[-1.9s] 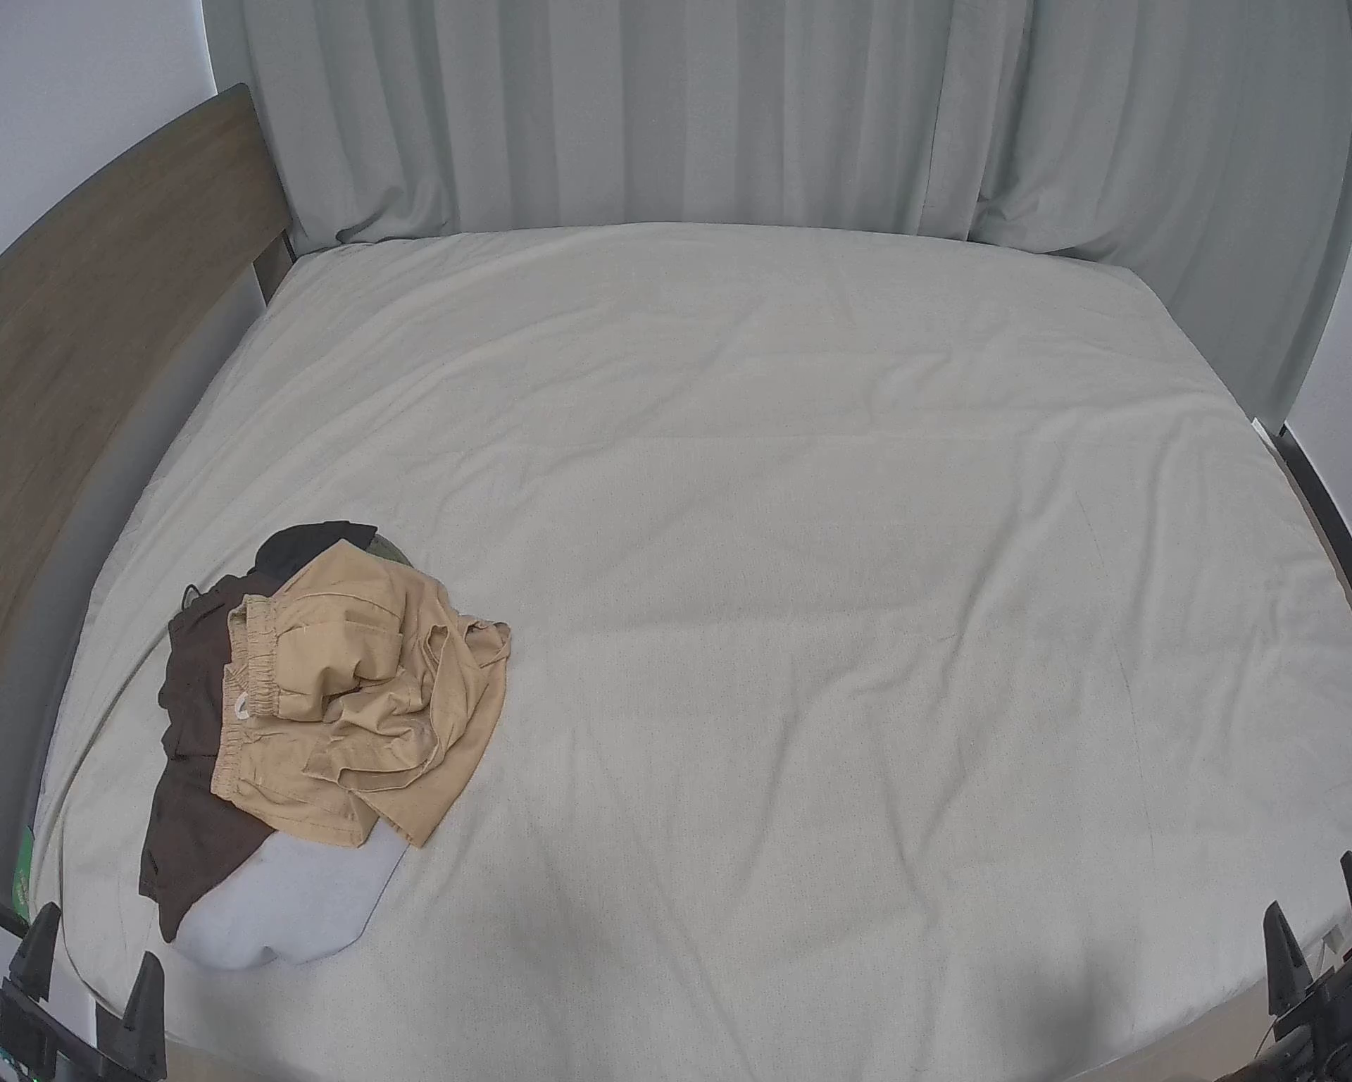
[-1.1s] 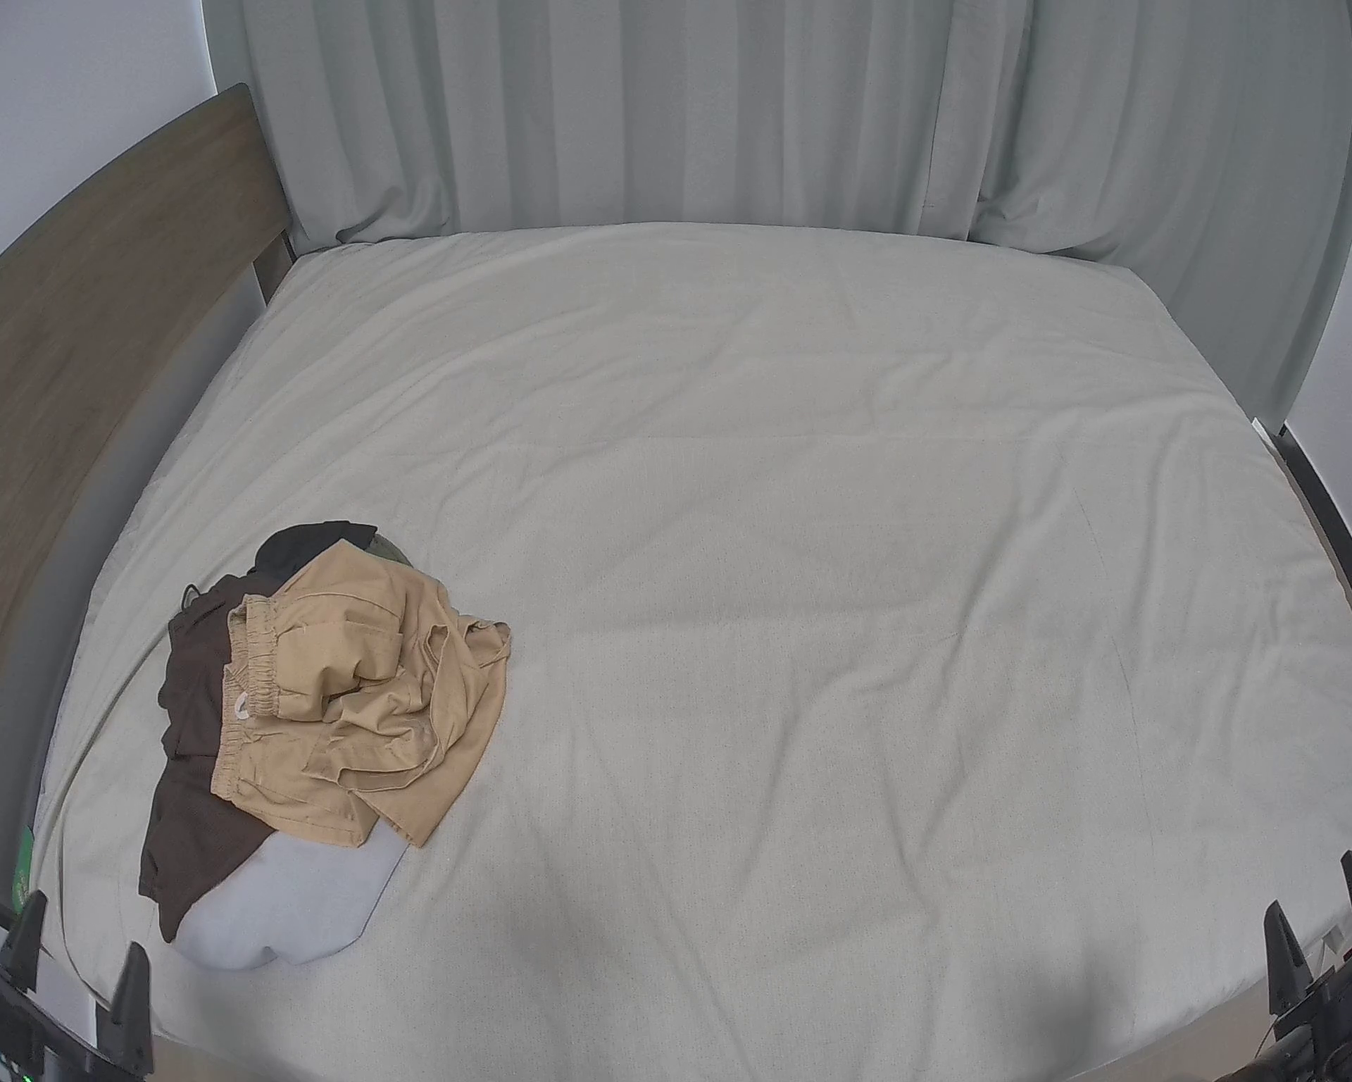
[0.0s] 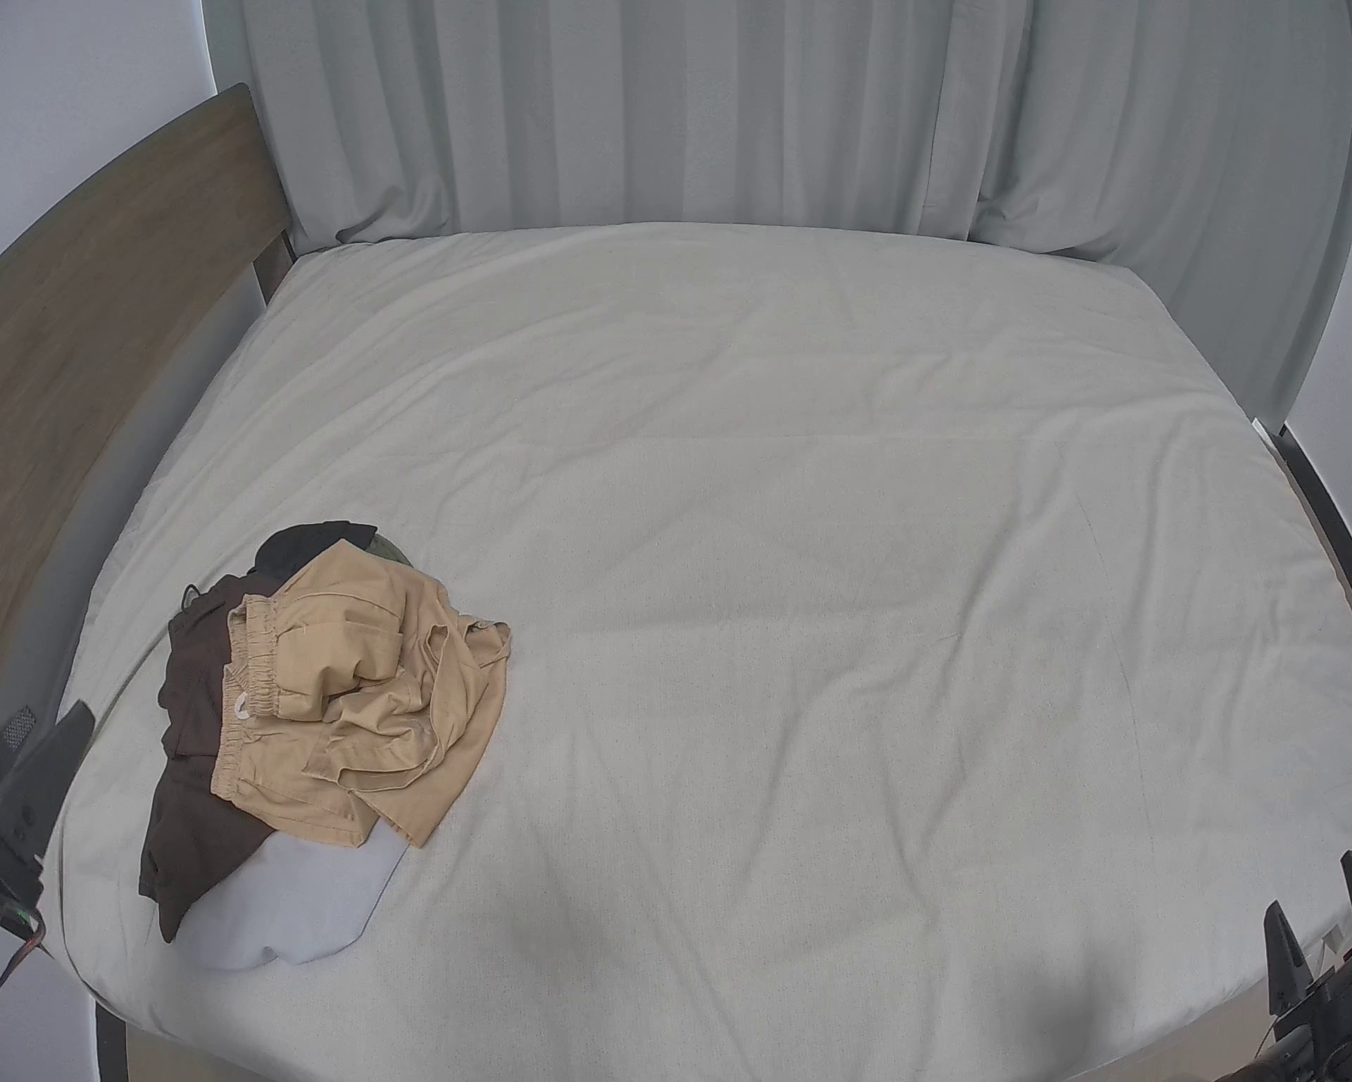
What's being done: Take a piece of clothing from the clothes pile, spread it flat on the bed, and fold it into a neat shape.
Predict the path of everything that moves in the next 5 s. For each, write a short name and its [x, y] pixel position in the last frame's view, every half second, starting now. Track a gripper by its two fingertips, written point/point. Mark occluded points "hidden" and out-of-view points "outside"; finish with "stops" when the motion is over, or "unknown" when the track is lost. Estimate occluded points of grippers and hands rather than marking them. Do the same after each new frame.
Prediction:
robot's left gripper: [34, 715]/[88, 714] [107, 691]/[168, 683] [137, 673]/[194, 658] [161, 665]/[213, 643] [188, 672]/[239, 645] [218, 675]/[271, 650] [234, 664]/[286, 638] [245, 648]/[297, 622] [273, 638]/[325, 614] [280, 636]/[333, 613] [299, 629]/[311, 624]

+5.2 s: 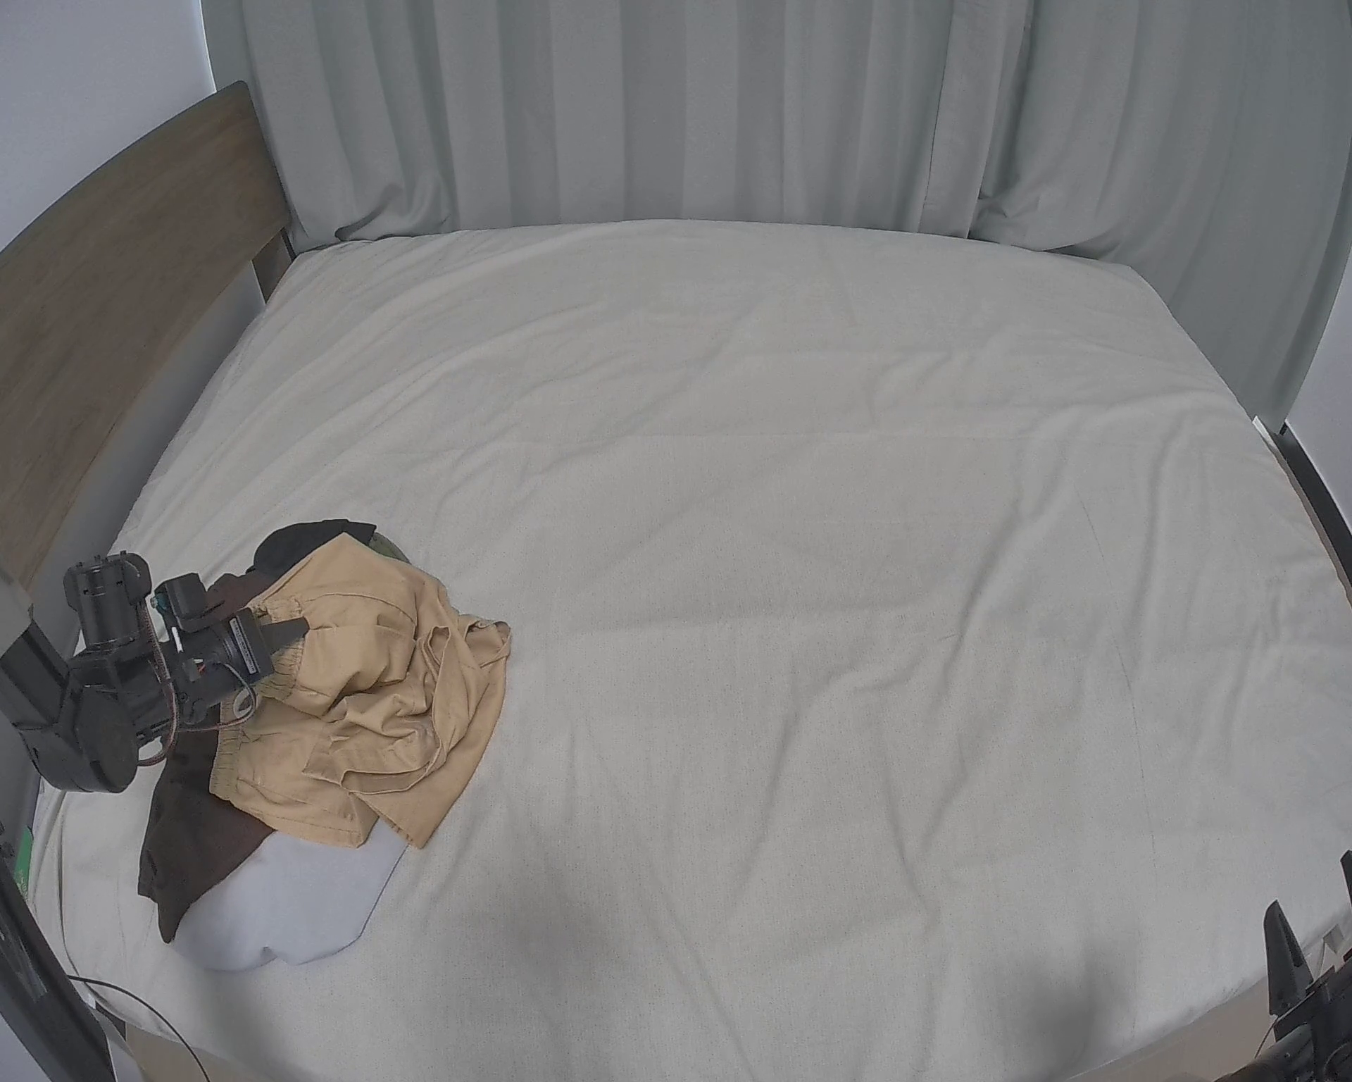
tan drawstring shorts: [357, 693] [359, 693] [363, 695] [376, 697] [400, 706] [432, 718] [482, 724] [541, 714] [608, 643] [670, 656] [701, 729]
robot's left gripper: [305, 629]/[308, 628] [315, 619]/[318, 618] [327, 618]/[330, 617] [346, 615]/[349, 614] [373, 613]/[376, 613] [418, 653]/[421, 654] [502, 653]/[505, 652] [540, 533]/[543, 528] [509, 339]/[510, 329] [529, 418]/[530, 409] [838, 643]/[844, 638]

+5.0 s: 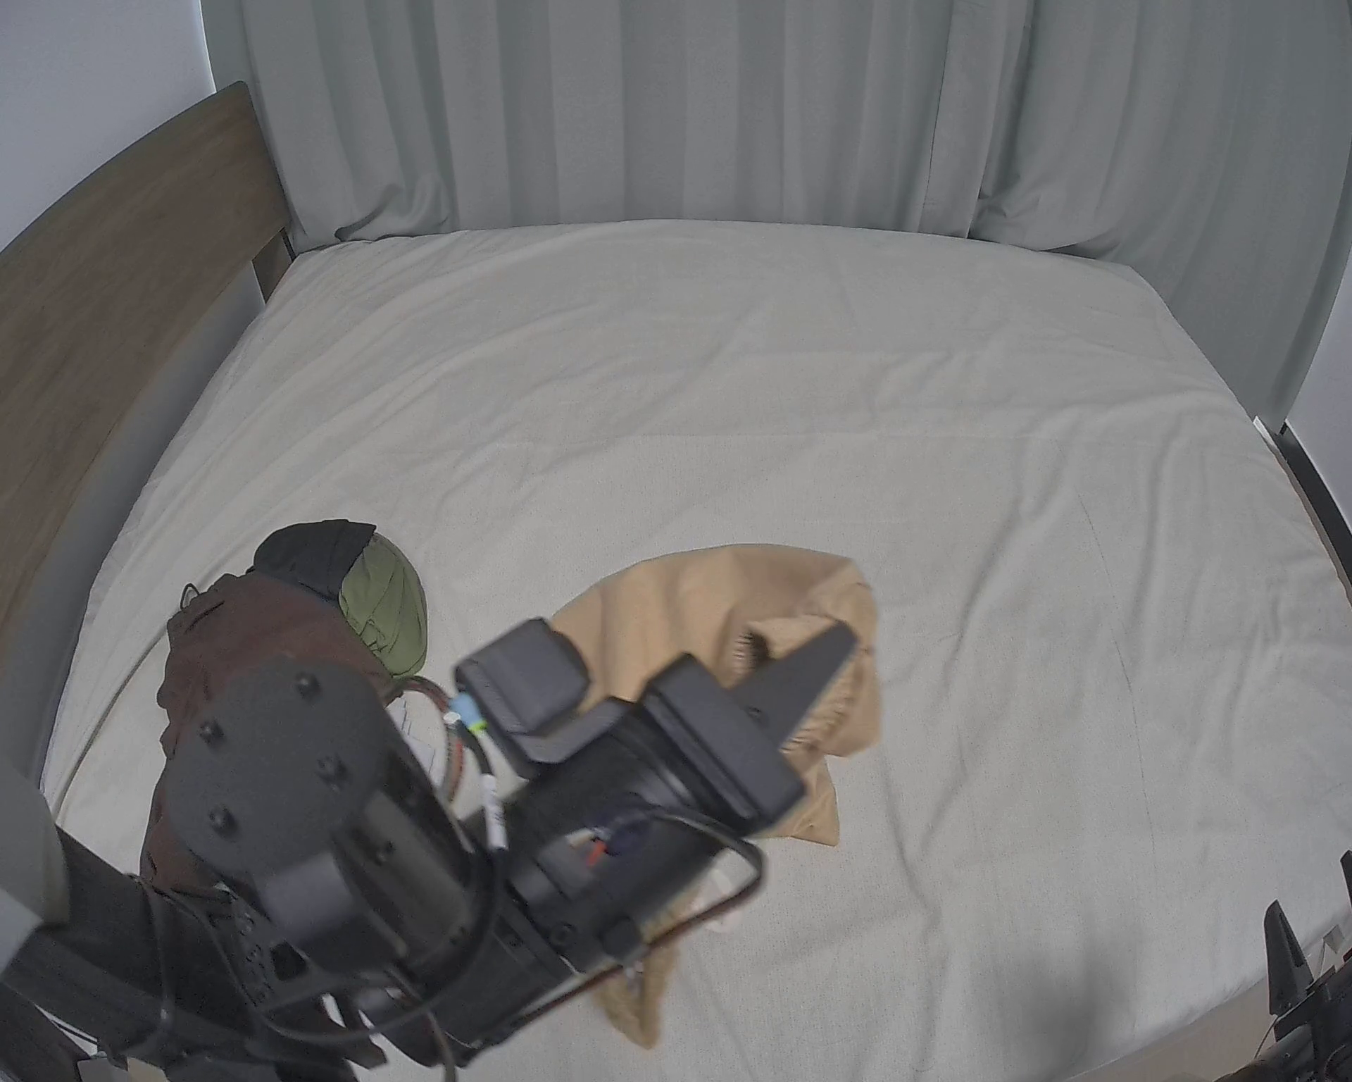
tan drawstring shorts: [701, 729] [1035, 782] [868, 784] [780, 822] [746, 824] [728, 834] stops
robot's left gripper: [838, 643]/[844, 638] [1201, 436]/[1209, 426] [896, 528]/[901, 522] [740, 619]/[744, 615] [586, 608]/[590, 605] [505, 670]/[510, 669] [481, 696]/[486, 696] [484, 705]/[489, 704] [487, 696]/[492, 696] stops
robot's right gripper: [1275, 903]/[1346, 854] [1275, 903]/[1346, 855] [1275, 903]/[1346, 855] [1275, 903]/[1346, 855] [1275, 903]/[1346, 855] [1275, 903]/[1346, 854] [1275, 903]/[1346, 854] [1275, 903]/[1346, 854] [1273, 906]/[1344, 855] outside [1294, 815]/[1350, 734]

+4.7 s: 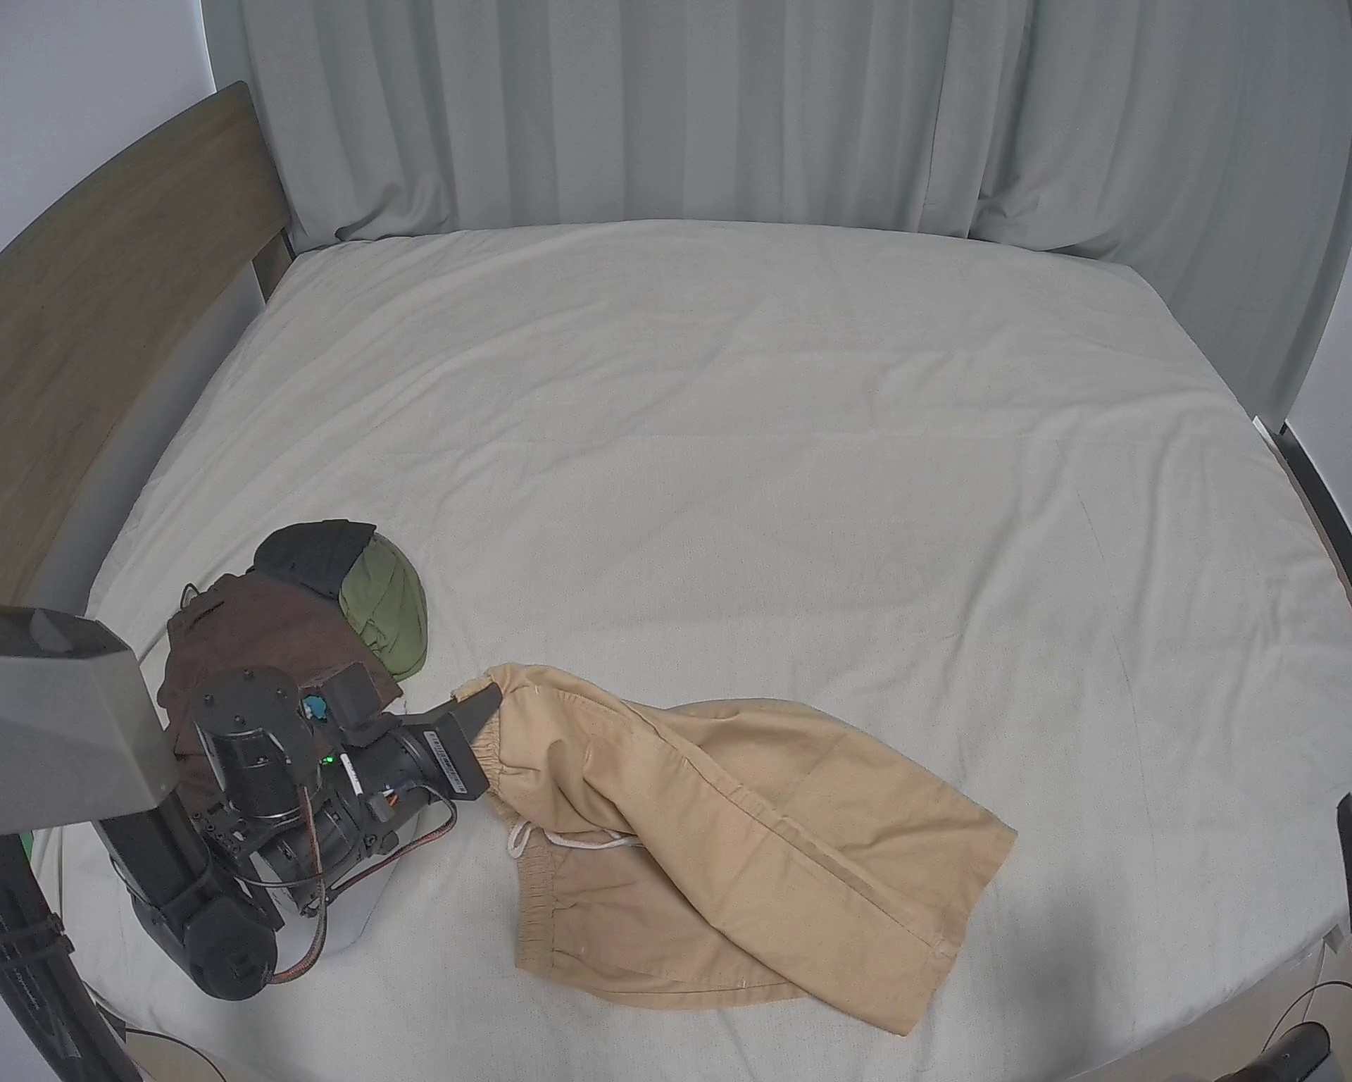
robot's right gripper: [1348, 795]/outside [1257, 836]/[1311, 747] [1180, 891]/[1228, 780] [1116, 905]/[1156, 823] [1044, 899]/[1094, 846] [1008, 921]/[1062, 882] [971, 922]/[1030, 894] [948, 933]/[1006, 910] [920, 944]/[979, 930] [896, 951]/[955, 941] [913, 946]/[929, 943]

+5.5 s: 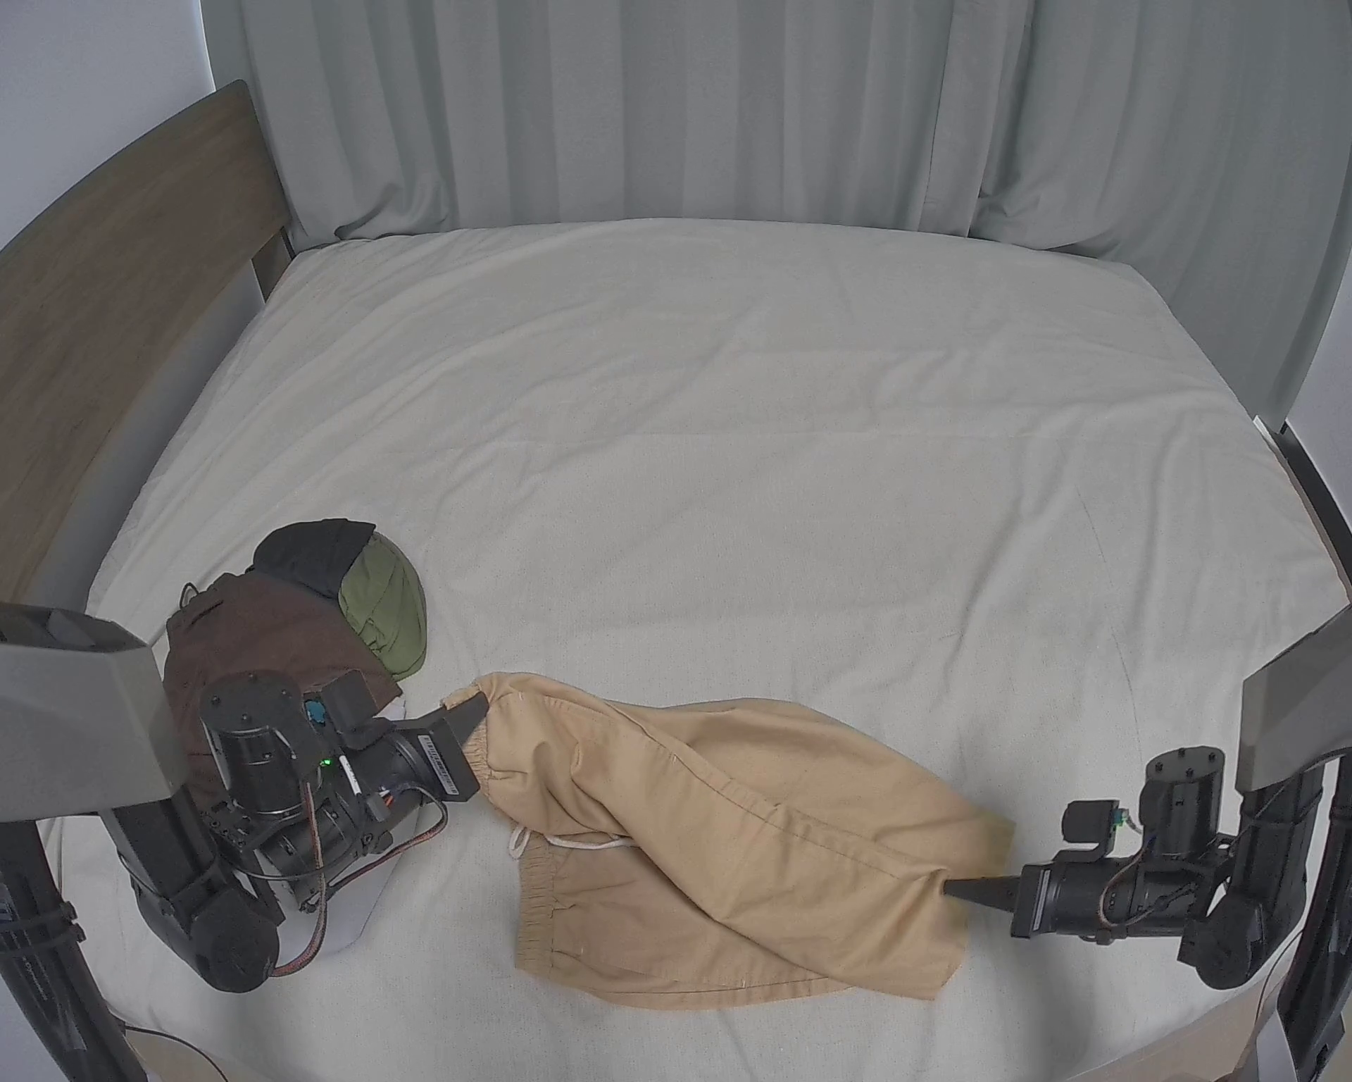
tan drawstring shorts: [723, 839] [718, 826] [717, 829] [715, 831] [714, 831] [712, 829] [710, 826] [702, 802] [696, 779] [701, 767] [706, 754]
robot's left gripper: [479, 703]/[484, 703] [466, 694]/[470, 693] [468, 695]/[473, 695] [468, 694]/[473, 694] [468, 694]/[473, 693] [467, 692]/[472, 692] [468, 685]/[472, 684] [464, 620]/[469, 619] [450, 591]/[455, 589] [452, 581]/[456, 579] [447, 570]/[452, 568]
robot's right gripper: [947, 885]/[950, 884] [1001, 792]/[1003, 792] [969, 817]/[973, 816] [916, 847]/[961, 838] [902, 837]/[944, 841] [882, 831]/[930, 842] [906, 834]/[910, 835] [919, 755]/[921, 755] [930, 716]/[932, 716] [940, 680]/[941, 681] [949, 645]/[951, 645]

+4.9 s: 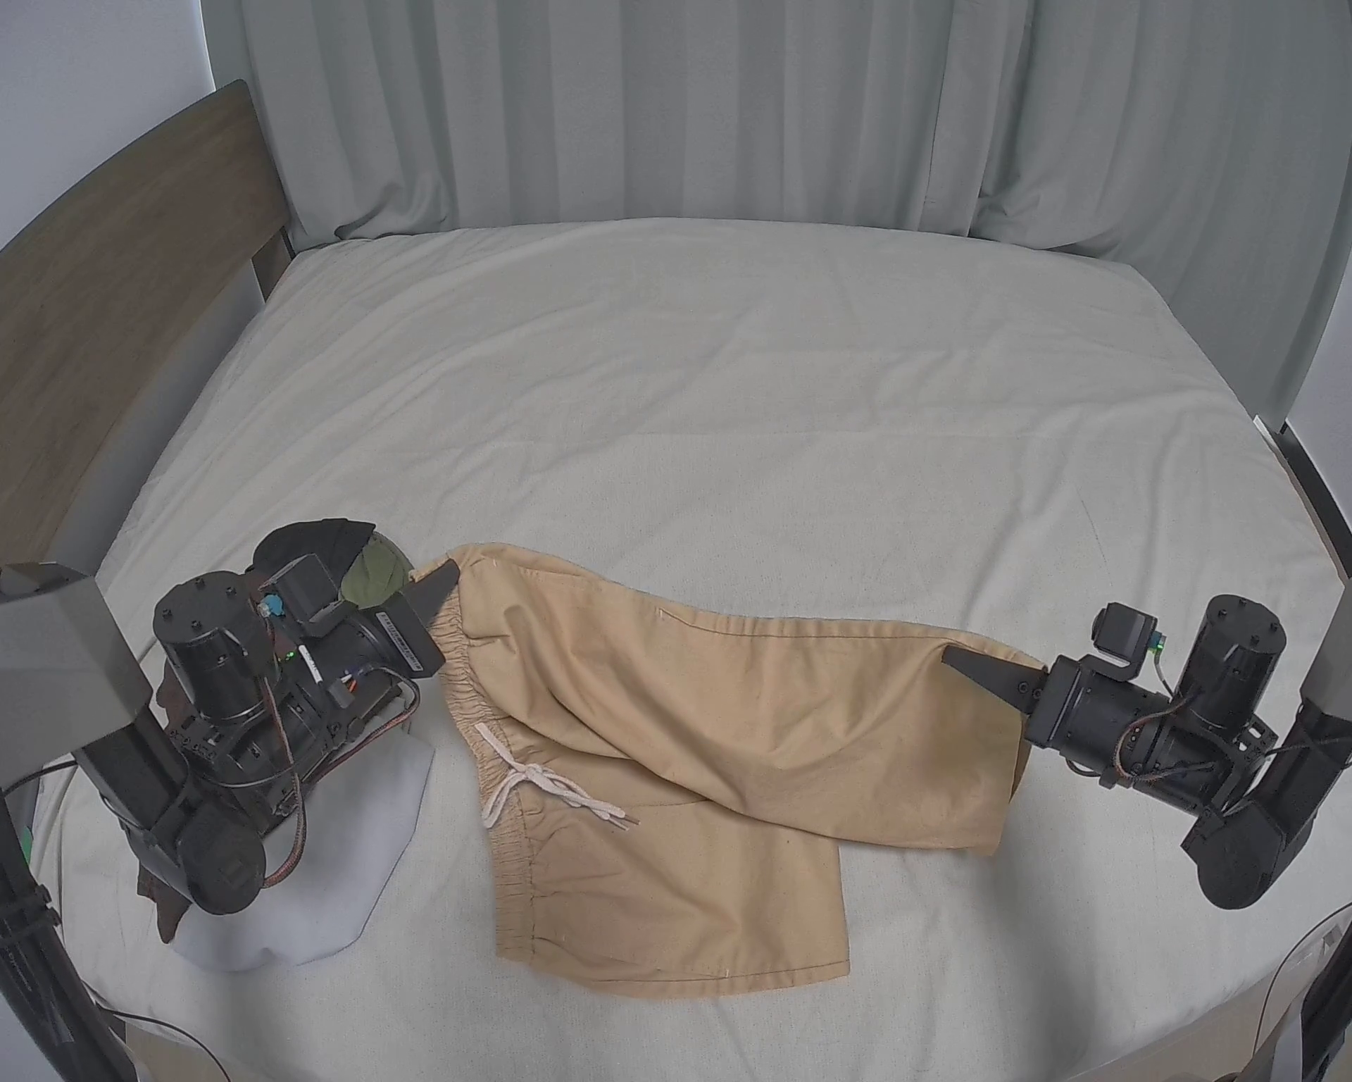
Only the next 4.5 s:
tan drawstring shorts: [706, 757] [706, 746] [708, 738] [709, 728] [708, 713] [708, 705] [709, 704] [708, 702] [702, 698] [696, 694]
robot's left gripper: [450, 573]/[454, 572] [447, 565]/[452, 564] [444, 568]/[449, 567] [433, 553]/[438, 553] [423, 549]/[428, 549] [413, 541]/[418, 540] [412, 539]/[417, 538] [412, 538]/[417, 537] [413, 539]/[417, 538] [427, 541]/[431, 540]
robot's right gripper: [948, 650]/[950, 650] [954, 620]/[955, 620] [964, 590]/[965, 590] [973, 566]/[976, 565] [991, 548]/[994, 548] [1005, 538]/[1007, 539] [1013, 540]/[1015, 540] [1018, 537]/[1021, 537] [1003, 537]/[1005, 537] [976, 514]/[979, 514]

